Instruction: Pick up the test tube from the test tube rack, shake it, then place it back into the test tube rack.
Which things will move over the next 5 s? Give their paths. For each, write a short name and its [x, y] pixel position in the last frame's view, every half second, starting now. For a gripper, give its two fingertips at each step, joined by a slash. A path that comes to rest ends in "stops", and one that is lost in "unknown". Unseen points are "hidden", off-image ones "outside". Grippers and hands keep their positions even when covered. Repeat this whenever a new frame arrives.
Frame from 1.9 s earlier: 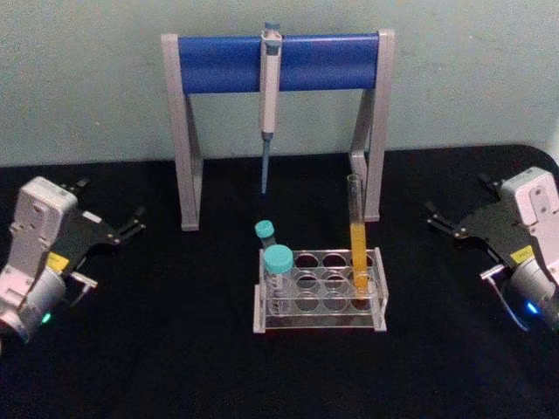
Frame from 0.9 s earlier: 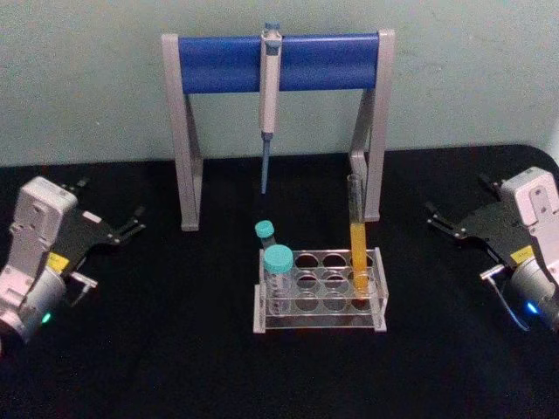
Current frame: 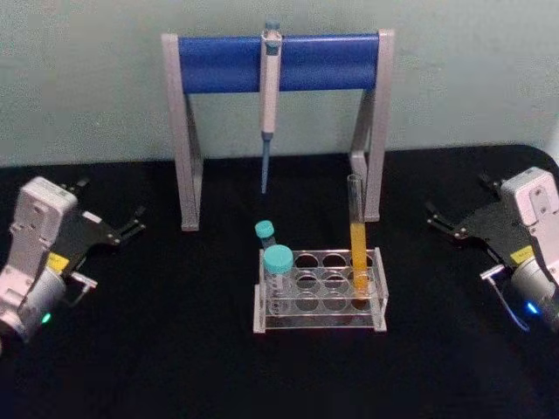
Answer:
robot's right gripper: [434, 214]/[484, 188] [434, 214]/[484, 188] [431, 218]/[480, 191] [415, 240]/[463, 211] [390, 260]/[434, 230] [362, 268]/[403, 238] [345, 250]/[386, 222] [338, 242]/[379, 216] [335, 241]/[376, 216] [334, 242]/[374, 217] [340, 237]/[367, 220]

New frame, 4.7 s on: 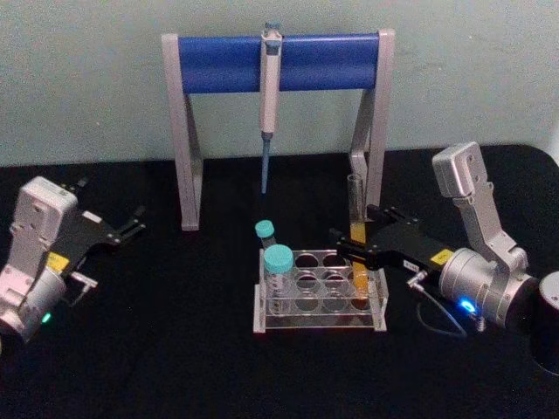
glass test tube with orange liquid: [357, 237] [359, 237] [361, 236] [362, 236] [367, 233] [375, 214] [365, 189] [350, 172] [350, 166] [376, 182] [345, 194]
robot's right gripper: [335, 241]/[373, 218] [345, 234]/[364, 223] [350, 232]/[360, 226] [350, 230]/[360, 224] [355, 224]/[365, 218] [362, 207]/[373, 200] [357, 180]/[368, 172] [328, 167]/[339, 160] [338, 157]/[349, 150] [369, 182]/[380, 175] [325, 188]/[335, 179]

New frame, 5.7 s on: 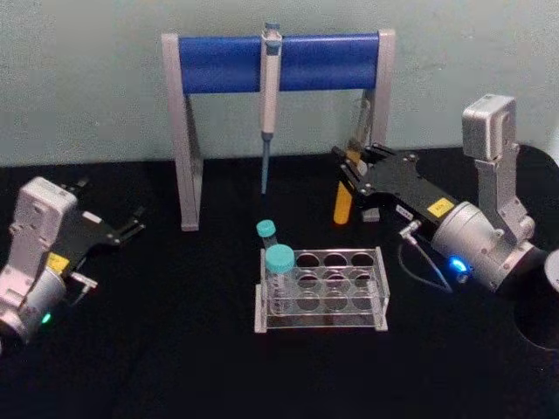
glass test tube with orange liquid: [351, 161] [364, 188] [346, 203] [343, 182] [354, 167] [371, 168] [367, 199] [353, 179] [345, 160] stops
robot's right gripper: [340, 158]/[351, 152] [376, 171]/[387, 164] [332, 200]/[342, 192] [320, 167]/[331, 160] [343, 159]/[354, 153] [359, 161]/[370, 154] [353, 193]/[364, 185] [313, 181]/[324, 174] [334, 157]/[345, 150] stops

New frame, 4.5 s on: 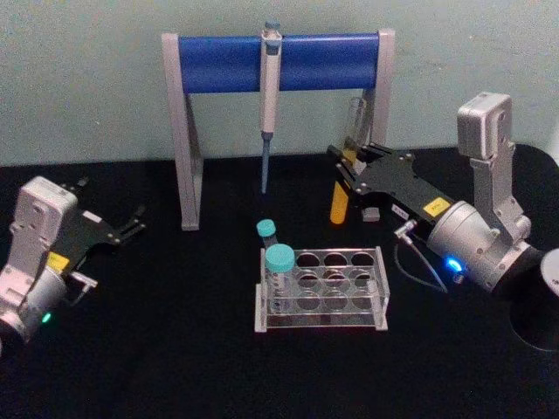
glass test tube with orange liquid: [348, 161] [347, 162] [347, 163] [358, 176] [372, 193] [376, 203] [373, 208] [372, 212] [371, 219] [369, 228] [369, 234]
robot's right gripper: [336, 158]/[348, 151] [336, 158]/[347, 152] [334, 159]/[345, 152] [344, 165]/[355, 158] [360, 189]/[372, 181] [364, 196]/[375, 189] [360, 200]/[371, 193] [359, 205]/[370, 198] [358, 215]/[369, 209] [359, 222]/[369, 216] [358, 230]/[368, 224]

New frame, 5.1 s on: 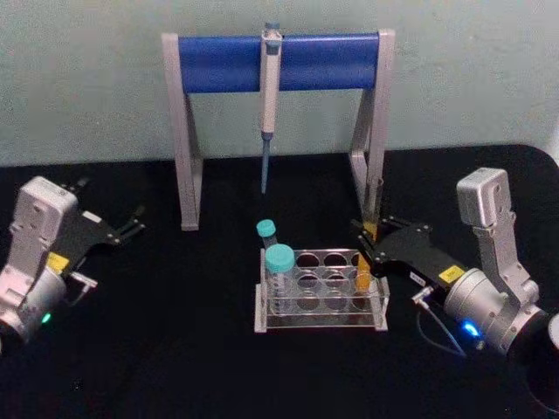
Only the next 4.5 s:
robot's right gripper: [358, 230]/[368, 224] [356, 235]/[366, 229] [356, 236]/[366, 229] [351, 237]/[370, 226] [341, 243]/[379, 220] [343, 249]/[386, 223] [379, 253]/[425, 228] [412, 258]/[463, 242] [399, 279]/[448, 262] [397, 283]/[446, 265]

